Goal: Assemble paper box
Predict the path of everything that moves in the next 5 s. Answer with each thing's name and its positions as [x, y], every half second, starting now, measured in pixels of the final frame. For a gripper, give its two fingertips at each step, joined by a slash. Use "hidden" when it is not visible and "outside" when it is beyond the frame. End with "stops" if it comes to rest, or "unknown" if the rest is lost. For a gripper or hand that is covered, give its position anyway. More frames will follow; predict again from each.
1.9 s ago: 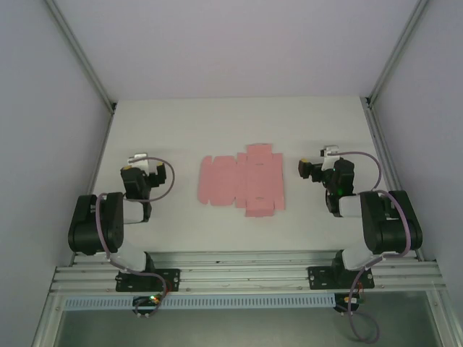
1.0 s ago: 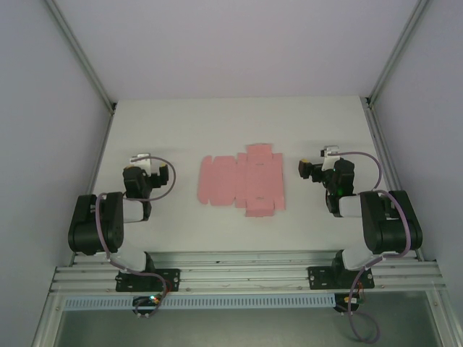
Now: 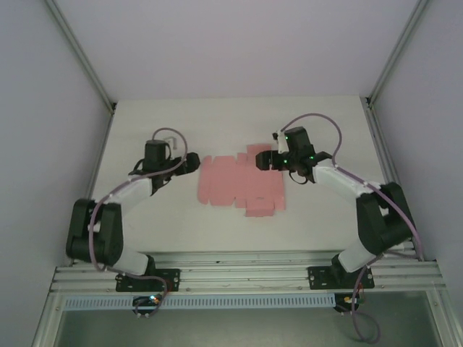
pink paper box: [244, 180] [245, 179] [250, 177] [250, 181] [255, 171] [260, 162] [260, 161] [258, 161] [255, 171] [252, 179] [251, 180]
robot's left gripper: [175, 161]/[197, 156] [198, 171]/[216, 166] [215, 169]/[222, 166] [213, 166]/[213, 166] [222, 150]/[222, 150] [223, 150]/[223, 150] [219, 149]/[219, 149] [182, 160]/[208, 162] [180, 152]/[206, 152] [199, 140]/[223, 140] [211, 146]/[234, 150]
robot's right gripper: [259, 157]/[276, 156] [257, 172]/[273, 173] [258, 169]/[275, 170] [271, 162]/[289, 165] [288, 169]/[300, 172] [290, 169]/[300, 170] [294, 168]/[294, 168] [288, 170]/[288, 170] [276, 157]/[276, 157] [264, 152]/[264, 152] [264, 153]/[264, 153]

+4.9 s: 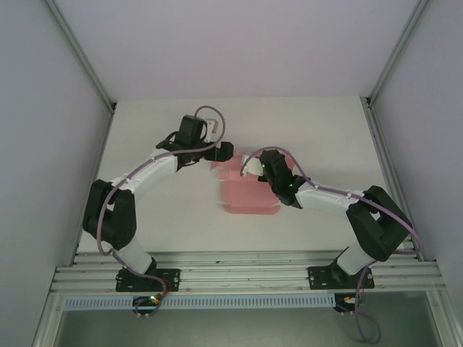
pink paper box: [252, 180] [250, 178] [248, 175] [245, 172] [244, 172] [246, 173] [248, 175] [250, 176] [251, 177] [254, 178] [257, 181]
robot's left gripper: [209, 144]/[231, 147] [217, 142]/[241, 146] [215, 139]/[240, 142] [190, 158]/[211, 158] [195, 150]/[213, 146] [213, 152]/[229, 153] [215, 150]/[238, 155] [199, 162]/[223, 166] [168, 160]/[190, 154] [208, 155]/[224, 158] [223, 161]/[235, 167]
robot's right gripper: [264, 152]/[264, 152] [269, 155]/[269, 155] [271, 157]/[271, 157] [274, 154]/[274, 154] [272, 156]/[272, 156] [273, 156]/[273, 156] [274, 161]/[274, 161] [269, 152]/[269, 152] [261, 153]/[261, 153] stops

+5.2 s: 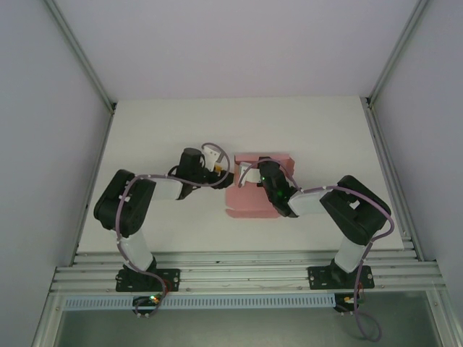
pink paper box: [258, 184] [257, 184] [256, 184] [254, 186] [247, 189] [249, 189] stops
robot's left gripper: [223, 166]/[235, 173] [225, 163]/[236, 170] [229, 161]/[241, 168] [236, 162]/[239, 164] [235, 161]/[236, 162] [242, 164]/[243, 164] [241, 164]/[243, 165] [230, 168]/[238, 173] [238, 162]/[238, 162] [237, 163]/[238, 163] [242, 164]/[243, 165]
robot's right gripper: [262, 156]/[262, 156] [262, 157]/[262, 157] [262, 159]/[262, 159] [260, 160]/[260, 160] [256, 172]/[268, 153] [256, 144]/[277, 132] [248, 161]/[264, 153] [246, 161]/[261, 154] [246, 161]/[261, 154] [247, 164]/[268, 156] [249, 166]/[268, 161]

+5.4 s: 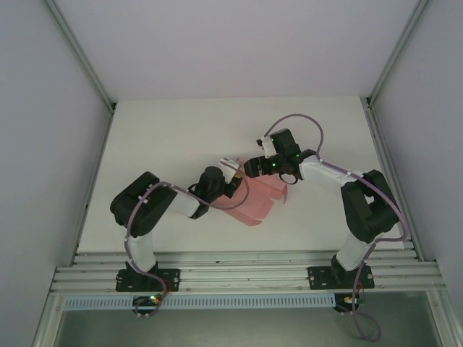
pink paper box: [250, 191] [250, 187] [251, 180] [246, 173] [246, 174] [247, 175] [247, 174] [247, 173] [241, 172] [235, 171] [232, 171]
robot's left gripper: [234, 169]/[241, 173] [237, 164]/[238, 164] [236, 161]/[236, 161] [225, 151]/[225, 151] [225, 153]/[225, 153] [226, 155]/[226, 155] [225, 153]/[225, 153] [223, 155]/[223, 155] [225, 156]/[226, 156] [214, 153]/[214, 153] [208, 153]/[208, 153]
robot's right gripper: [247, 167]/[264, 162] [246, 165]/[263, 161] [250, 163]/[271, 158] [277, 151]/[303, 147] [276, 158]/[300, 154] [267, 157]/[288, 153] [284, 161]/[309, 159] [283, 164]/[307, 162] [266, 162]/[288, 158] [277, 164]/[302, 159] [287, 150]/[308, 146]

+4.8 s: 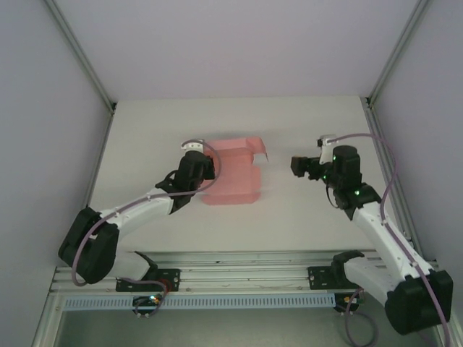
pink paper box: [231, 170] [233, 171] [236, 173] [237, 173] [236, 172] [240, 174] [242, 173] [246, 166] [244, 164] [242, 162] [236, 165]
robot's left gripper: [207, 155]/[207, 155] [210, 154]/[210, 154] [217, 156]/[218, 156] [215, 155]/[215, 155] [214, 155]/[214, 155] [218, 157]/[218, 157] [219, 158]/[219, 158] [222, 156]/[222, 156] [214, 148]/[214, 148] stops
robot's right gripper: [295, 156]/[320, 153] [268, 151]/[285, 145] [250, 159]/[264, 152] [251, 165]/[266, 156] [272, 160]/[285, 151] [264, 158]/[272, 149] [258, 154]/[261, 150] [263, 137]/[263, 137] [264, 133]/[264, 133] [261, 137]/[265, 136] [253, 151]/[278, 141]

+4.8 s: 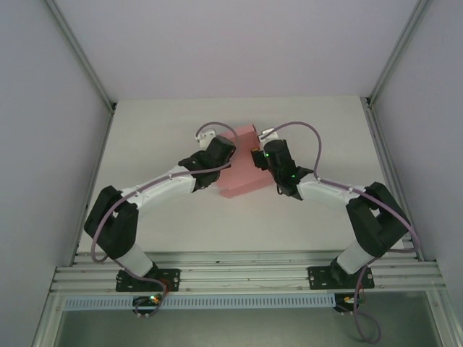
pink paper box: [241, 161] [228, 170] [216, 189] [224, 180] [237, 177] [242, 179] [242, 179] [241, 178] [239, 176] [243, 175] [252, 172]
robot's left gripper: [216, 150]/[216, 150] [212, 146]/[212, 146] [219, 158]/[219, 158] [235, 167]/[235, 167] [246, 165]/[246, 165] [249, 151]/[248, 165] [220, 110]/[242, 132] [172, 156]/[199, 156] [167, 162]/[194, 160] stops
robot's right gripper: [257, 147]/[276, 141] [277, 143]/[304, 136] [311, 158]/[339, 160] [313, 166]/[341, 168] [315, 165]/[343, 168] [314, 165]/[341, 168] [298, 162]/[322, 162] [246, 169]/[259, 153] [240, 172]/[251, 157] [248, 170]/[254, 167] [264, 183]/[268, 183]

